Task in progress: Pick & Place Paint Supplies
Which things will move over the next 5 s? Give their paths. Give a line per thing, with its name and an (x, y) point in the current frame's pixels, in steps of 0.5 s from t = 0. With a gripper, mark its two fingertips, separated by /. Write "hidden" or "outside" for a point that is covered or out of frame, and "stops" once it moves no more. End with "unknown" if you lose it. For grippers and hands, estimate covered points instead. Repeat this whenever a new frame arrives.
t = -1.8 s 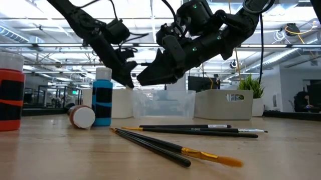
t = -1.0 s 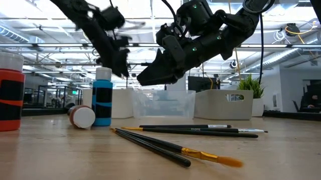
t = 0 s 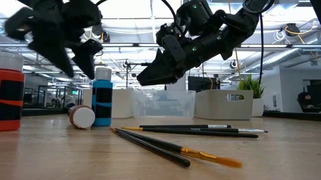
brown paint bottle: (81, 116) (83, 116) (79, 110) (71, 98) (89, 60) (107, 21) (120, 2) (124, 2) (137, 8) (146, 31) (147, 43)
red paint bottle: (8, 93) (41, 92) (54, 92) stops
robot's left gripper: (93, 79)/(73, 77) (90, 111)/(65, 115) (86, 124)/(64, 129) (56, 108)/(46, 108) (108, 27)/(102, 23) (126, 4)/outside outside outside (126, 22)/(119, 14) (113, 32)/(109, 26) (142, 20)/(138, 15)
robot's right gripper: (136, 76)/(139, 81) (136, 76)/(139, 81) (136, 77)/(139, 81) (136, 77)/(139, 81) (136, 61)/(138, 66) outside outside outside outside (142, 42)/(144, 45) (140, 39)/(142, 42)

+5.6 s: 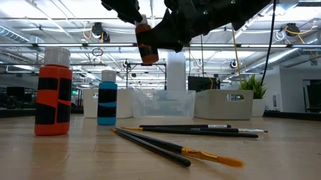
brown paint bottle: (146, 40) (143, 33) (116, 42) (113, 73) hidden hidden hidden hidden hidden hidden hidden
robot's left gripper: (145, 26)/(140, 20) (139, 20)/(135, 17) (115, 30)/(116, 30) (111, 68)/(113, 68) (114, 84)/(117, 84) (111, 92)/(113, 92) (106, 75)/(114, 73) (114, 34)/(111, 19) (109, 30)/(102, 12) (112, 37)/(104, 16) (116, 48)/(109, 25)
robot's right gripper: (140, 38)/(141, 41) (140, 35)/(143, 42) (142, 25)/(146, 37) (142, 25)/(146, 37) (143, 27)/(146, 38) (142, 26)/(146, 38) (143, 27)/(146, 39) (135, 80)/(138, 84) (105, 106)/(117, 110) (97, 106)/(108, 107) (100, 103)/(104, 103)

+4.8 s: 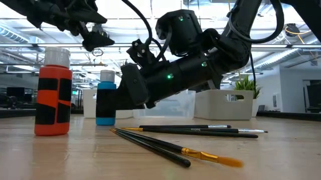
blue paint bottle: (106, 98) (111, 94) (112, 96) (113, 97) (113, 97) (114, 97) (110, 81) (113, 59) (113, 63) (118, 80) hidden
robot's left gripper: (114, 42)/(106, 21) (117, 64)/(107, 42) (121, 73)/(110, 59) (120, 80)/(106, 70) (121, 84)/(111, 79) (120, 79)/(114, 75) (118, 65)/(114, 62) (118, 36)/(116, 34) (115, 48)/(115, 47) (121, 71)/(122, 70) (128, 83)/(129, 83)
robot's right gripper: (99, 104)/(105, 104) (105, 100)/(109, 101) (107, 104)/(111, 104) (107, 104)/(111, 104) (107, 104)/(111, 104) (107, 104)/(111, 104) (103, 96)/(109, 96) stops

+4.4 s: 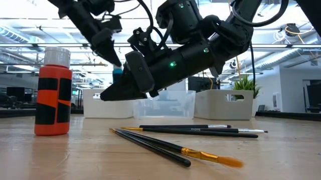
red paint bottle: (54, 92) (54, 92) (54, 92) (54, 92) (54, 92) (54, 92) (54, 92) (57, 92) (65, 66) (91, 45) (101, 55)
robot's left gripper: (120, 66)/(121, 65) (126, 81)/(127, 81) (129, 87)/(130, 87) (128, 85)/(130, 85) (116, 58)/(113, 48) (87, 33)/(51, 10) (85, 61)/(44, 47) (82, 72)/(54, 64) (80, 46)/(67, 38) (102, 18)/(102, 14) (98, 48)/(101, 46)

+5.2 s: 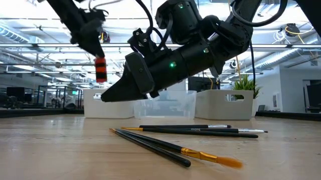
red paint bottle: (101, 67) (103, 93) (101, 96) (100, 98) stops
robot's left gripper: (102, 58)/(104, 57) (106, 83)/(108, 83) (101, 93)/(104, 93) (101, 76)/(104, 74) (102, 41)/(101, 33) (100, 14)/(92, 1) outside outside (153, 17)/outside (151, 25)/(148, 3) (151, 27)/(148, 5)
robot's right gripper: (102, 95)/(109, 96) (103, 98)/(110, 98) (101, 95)/(109, 96) (101, 95)/(109, 96) (119, 25)/(119, 39) outside (209, 87)/(203, 87) (218, 108)/(218, 108) (223, 118)/(223, 118) (230, 125)/(230, 125) (216, 129)/(216, 129)

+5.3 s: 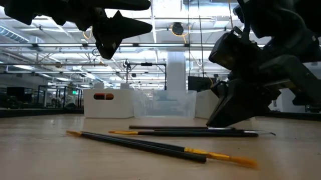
small orange-tipped brush: (136, 146) (129, 149) (126, 150) (124, 151) stops
yellow-tipped black brush: (184, 134) (189, 137) stops
fine brush with silver ferrule: (215, 132) (223, 135) stops
flat brush with silver ferrule: (182, 128) (188, 128) (189, 128) (189, 128) (180, 128) (173, 129) (173, 128) (198, 130) (210, 130) (213, 129) (215, 128)
robot's left gripper: (151, 27)/(148, 5) (148, 35)/(145, 14) (148, 36)/(146, 16) (149, 37)/(147, 17) (148, 38)/(146, 19) (148, 39)/(146, 20) (148, 39)/(146, 20) (148, 40)/(146, 21) stops
robot's right gripper: (219, 141)/(219, 141) (207, 114)/(207, 114) (218, 107)/(218, 107) (216, 116)/(216, 116) (217, 132)/(217, 132) (204, 112)/(204, 112) (182, 112)/(182, 112) (191, 116)/(191, 116) (227, 98)/(227, 98) (232, 121)/(232, 121) (238, 132)/(238, 132)

